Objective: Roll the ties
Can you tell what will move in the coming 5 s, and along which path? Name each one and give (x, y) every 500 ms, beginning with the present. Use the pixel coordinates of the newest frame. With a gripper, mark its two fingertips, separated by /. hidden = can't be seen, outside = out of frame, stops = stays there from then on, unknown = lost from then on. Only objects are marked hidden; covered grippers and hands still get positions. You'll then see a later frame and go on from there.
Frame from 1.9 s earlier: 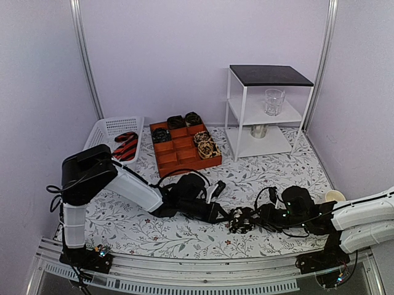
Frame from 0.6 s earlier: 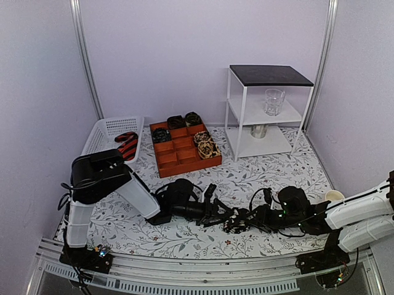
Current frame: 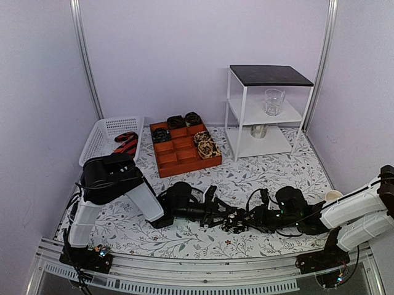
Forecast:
rolled black tie with white pattern: (235, 221) (235, 221) (235, 221) (236, 220) (233, 221) (231, 222) (229, 223) stops
robot's left gripper: (230, 219)/(235, 212) (230, 219)/(235, 210) (231, 219)/(233, 214) (230, 217)/(232, 214) (223, 222)/(227, 215) (211, 226)/(217, 217) (221, 229)/(226, 221) (220, 231)/(226, 220) (223, 228)/(226, 223) (222, 227)/(225, 222) (222, 226)/(227, 220)
robot's right gripper: (240, 219)/(245, 222) (240, 219)/(244, 222) (240, 219)/(244, 222) (238, 209)/(246, 212) (240, 218)/(246, 222) (237, 218)/(243, 222) (234, 219)/(239, 223) (232, 220)/(237, 224) (232, 220)/(237, 224) (235, 212)/(244, 217) (233, 222)/(239, 225)

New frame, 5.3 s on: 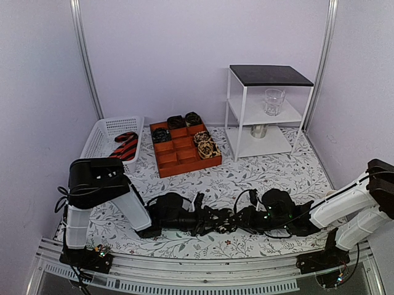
rolled black tie with white pattern: (224, 221) (220, 217) (222, 212) (227, 207) (228, 207) (228, 211) (228, 213) (228, 214) (227, 212) (225, 211) (220, 209)
robot's left gripper: (222, 225)/(226, 218) (219, 220)/(221, 217) (219, 215)/(222, 213) (226, 206)/(230, 208) (225, 204)/(230, 210) (224, 210)/(229, 218) (222, 212)/(228, 222) (222, 211)/(227, 223) (221, 211)/(227, 222) (219, 210)/(225, 221) (213, 208)/(220, 219)
robot's right gripper: (229, 220)/(233, 223) (225, 218)/(230, 222) (225, 217)/(233, 220) (236, 214)/(242, 218) (245, 207)/(252, 212) (246, 171)/(255, 170) (240, 197)/(243, 181) (242, 213)/(239, 194) (234, 220)/(229, 197) (230, 217)/(225, 196) (224, 213)/(222, 201)

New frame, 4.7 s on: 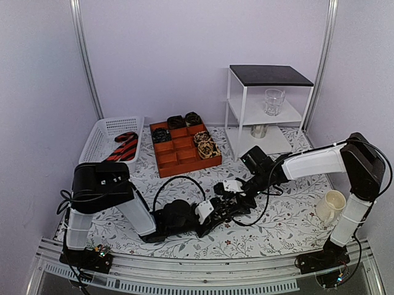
rolled black tie with white pattern: (224, 210) (217, 208) (213, 209) (213, 203) (207, 180) (206, 187) (203, 187) (201, 185) (198, 178) (192, 151) (190, 153)
robot's left gripper: (218, 210)/(224, 220) (203, 207)/(212, 220) (201, 208)/(209, 219) (186, 199)/(196, 207) (158, 182)/(169, 184) (154, 183)/(164, 183) (153, 183)/(164, 184) (152, 184)/(162, 184) (147, 180)/(157, 180) stops
robot's right gripper: (227, 215)/(223, 199) (222, 210)/(220, 200) (217, 215)/(215, 204) (215, 207)/(216, 201) (209, 184)/(211, 180) (205, 191)/(210, 184) (201, 192)/(207, 184) (200, 188)/(203, 185) (198, 180)/(201, 177) (192, 151)/(195, 148) (190, 151)/(192, 148)

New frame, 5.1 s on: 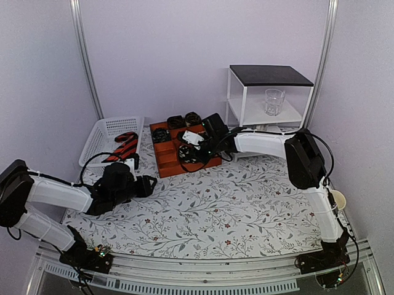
robot's left gripper: (146, 181)/(156, 180) (148, 185)/(157, 184) (149, 186)/(158, 185) (150, 189)/(159, 189) (153, 178)/(162, 177) (154, 159)/(159, 158) (171, 150)/(171, 150) (180, 152)/(180, 152) (182, 151)/(182, 151) (182, 152)/(182, 152) (179, 150)/(180, 149)
robot's right gripper: (189, 156)/(191, 152) (189, 156)/(190, 153) (189, 158)/(190, 155) (189, 159)/(191, 152) (188, 160)/(192, 150) (189, 160)/(192, 150) (188, 160)/(192, 150) (188, 160)/(192, 150) (189, 161)/(194, 148) (192, 164)/(197, 149) (201, 155)/(209, 140)

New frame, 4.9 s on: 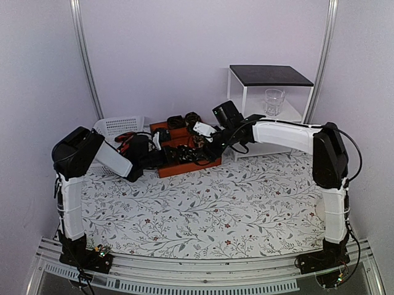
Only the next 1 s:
robot's left gripper: (181, 151)/(181, 151) (173, 144)/(175, 143) (134, 121)/(148, 117)
robot's right gripper: (198, 157)/(205, 141) (206, 152)/(223, 135) (259, 135)/(280, 139)

